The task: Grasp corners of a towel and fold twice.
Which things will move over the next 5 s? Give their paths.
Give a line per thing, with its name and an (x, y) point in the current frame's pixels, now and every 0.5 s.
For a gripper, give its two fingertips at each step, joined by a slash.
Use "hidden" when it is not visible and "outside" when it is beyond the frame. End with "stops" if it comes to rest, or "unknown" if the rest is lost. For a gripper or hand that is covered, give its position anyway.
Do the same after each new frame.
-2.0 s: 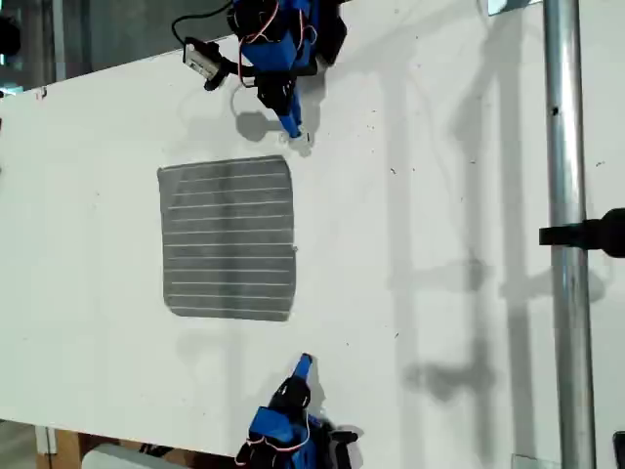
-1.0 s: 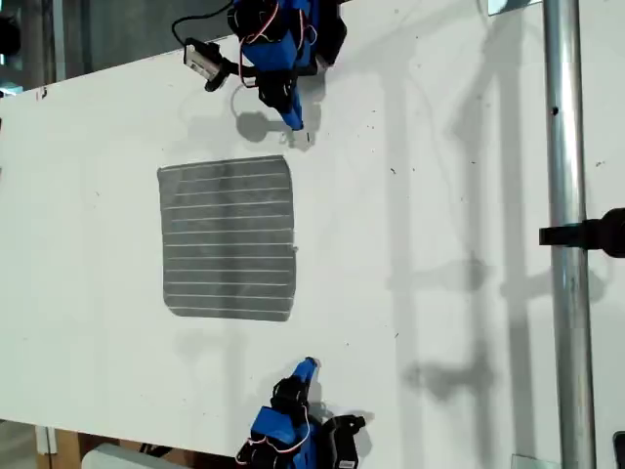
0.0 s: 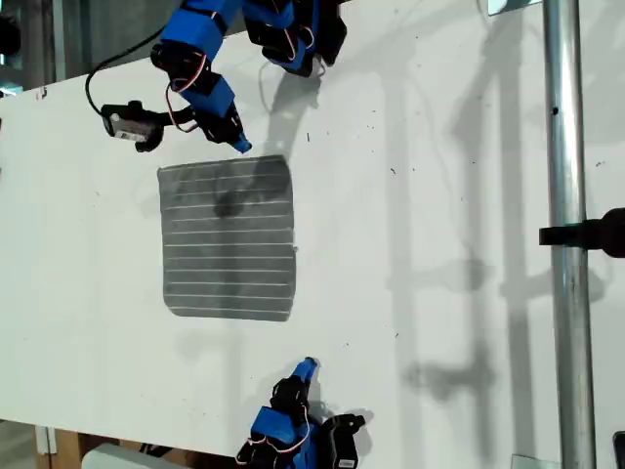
robot's left gripper: (312, 362)/(312, 361) (312, 362)/(312, 361) (312, 362)/(312, 361) (312, 362)/(312, 361) (298, 360)/(298, 359) (261, 332)/(261, 332) (247, 311)/(259, 294) (263, 307)/(279, 288) (273, 300)/(287, 282) (274, 302)/(275, 300) (273, 293)/(273, 292)
robot's right gripper: (243, 149)/(243, 149) (241, 162)/(229, 142) (250, 166)/(238, 147) (269, 167)/(259, 154) (270, 170)/(270, 170) stops

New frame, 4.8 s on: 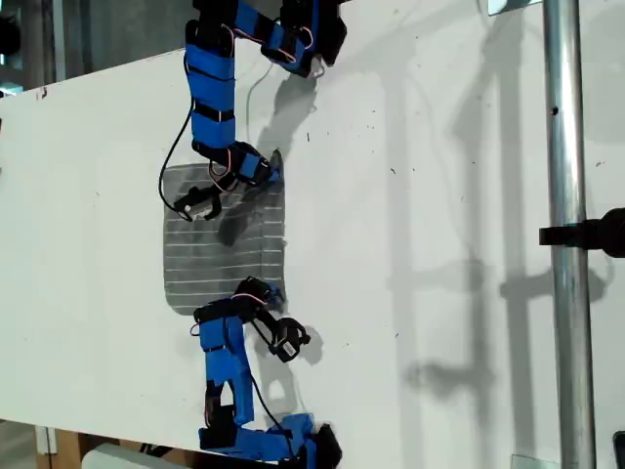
gray striped towel: (226, 237) (226, 236) (242, 237) (291, 238) (287, 237) (268, 235) (260, 234) (263, 233) (259, 230) stops
robot's left gripper: (273, 295)/(273, 295) (268, 294)/(268, 294) (271, 303)/(271, 302) (337, 324)/(337, 323) (275, 318)/(275, 318) (222, 304)/(222, 303) (247, 306)/(247, 306) (267, 304)/(268, 303) (258, 314)/(263, 303) (252, 355)/(256, 345) (298, 356)/(298, 355)
robot's right gripper: (270, 169)/(270, 169) (270, 169)/(270, 169) (288, 164)/(288, 164) (346, 161)/(346, 160) (279, 171)/(278, 171) (217, 160)/(217, 160) (268, 162)/(268, 161) (281, 158)/(281, 157) (272, 152)/(267, 144) (254, 119)/(254, 93) (274, 113)/(281, 86)

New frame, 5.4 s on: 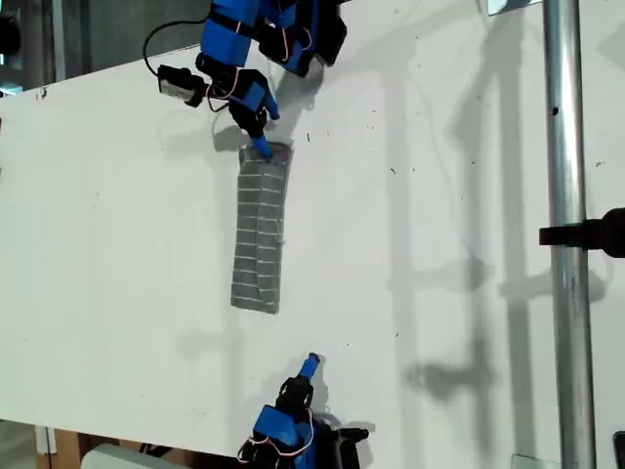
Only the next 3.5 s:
gray striped towel: (261, 228) (261, 228) (263, 234) (276, 215) (290, 191) (289, 198) stops
robot's right gripper: (272, 123)/(279, 93) (265, 144)/(271, 116) (262, 186)/(263, 183) (272, 116)/(272, 115) (268, 191)/(268, 190) (254, 226)/(259, 208) (235, 168)/(235, 168) (282, 124)/(283, 123)

